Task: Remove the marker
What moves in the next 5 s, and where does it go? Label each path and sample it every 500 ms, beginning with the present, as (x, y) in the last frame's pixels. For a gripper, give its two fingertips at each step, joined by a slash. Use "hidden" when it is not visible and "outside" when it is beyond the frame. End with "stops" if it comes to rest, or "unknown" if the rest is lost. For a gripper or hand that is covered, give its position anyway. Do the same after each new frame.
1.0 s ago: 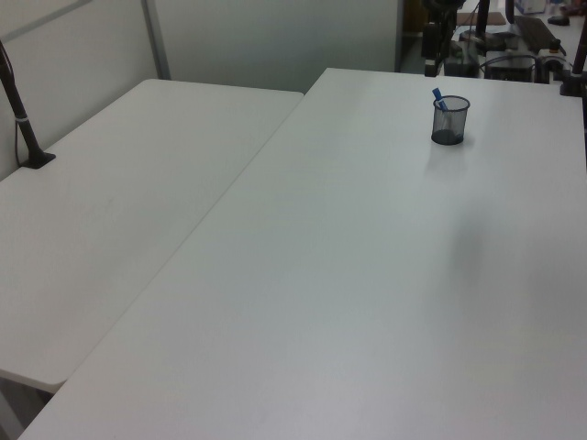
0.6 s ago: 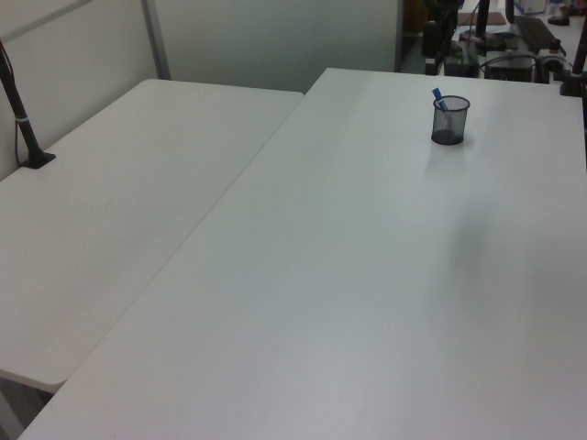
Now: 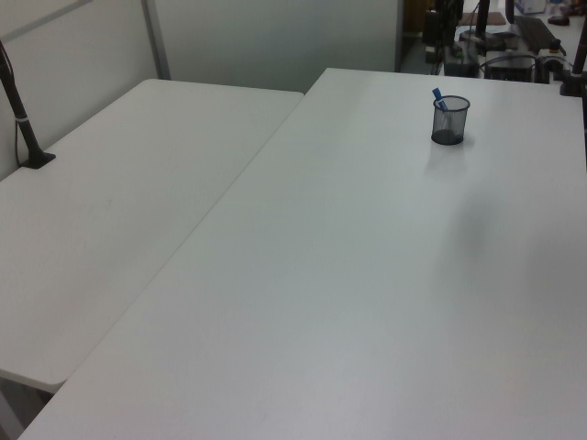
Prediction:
blue and white marker: (446, 112) (446, 112) (446, 112) (446, 112) (447, 112) (449, 111) (449, 111) (449, 111) (449, 111) (448, 106) (445, 93)
gripper: (448, 47)/(432, 63) (444, 40)/(427, 55) (442, 59)/(426, 74) (433, 87)/(424, 96) (432, 90)/(426, 97) (438, 86)/(430, 97) (445, 77)/(432, 90) (452, 86)/(441, 95) (449, 94)/(442, 99) (442, 94)/(438, 97) (439, 72)/(435, 75)

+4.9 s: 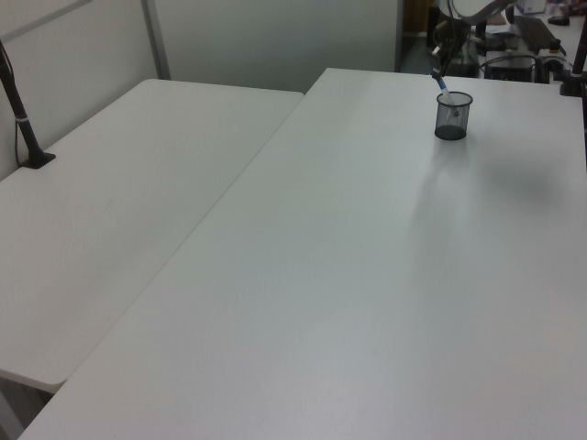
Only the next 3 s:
blue and white marker: (447, 94) (438, 92) (439, 122) (439, 167) (437, 188) stops
gripper: (440, 76)/(436, 79) (427, 73)/(424, 76) (428, 109)/(426, 113) (425, 163)/(424, 167) (415, 152)/(408, 168) (414, 103)/(407, 123) (437, 63)/(428, 83)

